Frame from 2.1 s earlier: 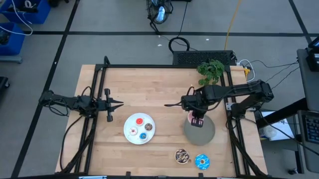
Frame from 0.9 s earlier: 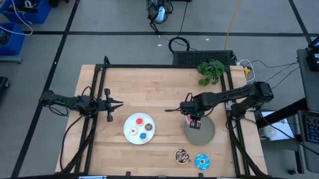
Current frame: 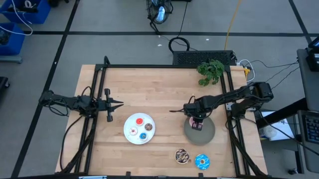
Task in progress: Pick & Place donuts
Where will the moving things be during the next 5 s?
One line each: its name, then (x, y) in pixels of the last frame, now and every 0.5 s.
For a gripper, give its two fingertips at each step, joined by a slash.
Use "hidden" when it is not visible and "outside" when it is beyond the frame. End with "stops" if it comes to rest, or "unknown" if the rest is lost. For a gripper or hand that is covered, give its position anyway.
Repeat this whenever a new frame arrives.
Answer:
robot's right gripper: (194, 120)/(194, 120) (194, 121)/(194, 119) (194, 121)/(195, 115) (195, 120)/(196, 115) (196, 123)/(196, 123) (194, 123)/(194, 123) (193, 127)/(193, 127) (191, 136)/(191, 136) (189, 133)/(189, 133) (193, 129)/(193, 129) (193, 129)/(193, 129)

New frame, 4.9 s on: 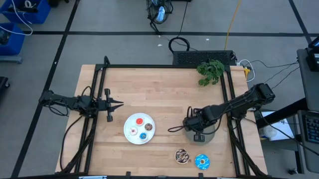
robot's right gripper: (193, 129)/(193, 129) (192, 131)/(192, 131) (186, 148)/(186, 148) (186, 148)/(186, 148) (196, 152)/(196, 152) (208, 163)/(208, 163) (202, 166)/(202, 166) (201, 165)/(201, 163) (201, 167)/(202, 157) (201, 164)/(202, 154) (202, 163)/(203, 154)

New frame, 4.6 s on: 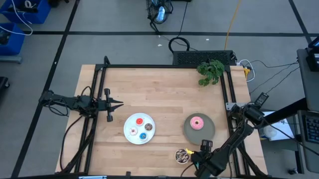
robot's right gripper: (200, 162)/(202, 153) (202, 163)/(203, 154) (202, 163)/(203, 156) (201, 154)/(201, 154) (202, 139)/(202, 138) (204, 137)/(204, 137) (208, 132)/(208, 132) (207, 130)/(207, 130) (207, 130)/(207, 129) (205, 131)/(206, 128) (206, 133)/(208, 126)

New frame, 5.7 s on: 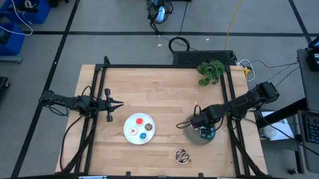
robot's right gripper: (204, 132)/(205, 124) (195, 127)/(196, 120) (179, 144)/(179, 144) (181, 147)/(181, 147) (178, 151)/(178, 150) (181, 156)/(179, 147) (181, 157)/(179, 148) (178, 156)/(176, 147) (182, 156)/(180, 147) (178, 153)/(178, 152) (177, 154)/(177, 153)

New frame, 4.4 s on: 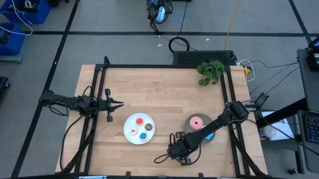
chocolate donut with white drizzle: (182, 156) hidden hidden hidden hidden hidden (193, 131) (195, 133) (196, 132) stops
robot's right gripper: (179, 153)/(179, 151) (177, 154)/(176, 153) (177, 154)/(177, 153) (185, 159)/(184, 158) (183, 146)/(183, 145) (190, 132)/(190, 131) (195, 122)/(195, 122) (193, 131)/(193, 130) (194, 130)/(194, 130) (194, 131)/(196, 127) (195, 131)/(198, 125)

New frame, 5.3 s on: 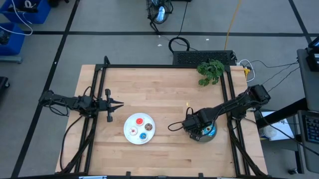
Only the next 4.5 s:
robot's left gripper: (124, 103)/(124, 105) (124, 103)/(124, 105) (124, 103)/(124, 104) (123, 98)/(124, 100) (123, 97)/(123, 99) (122, 96)/(122, 97) (123, 100)/(123, 100) (123, 100)/(123, 100) (124, 98)/(125, 98) (125, 97)/(125, 99)
robot's right gripper: (194, 132)/(197, 125) (195, 132)/(198, 125) (188, 121)/(190, 112) (204, 104)/(207, 96) (201, 105)/(201, 104) (203, 109)/(203, 109) (206, 108)/(206, 108) (203, 102)/(203, 102) stops

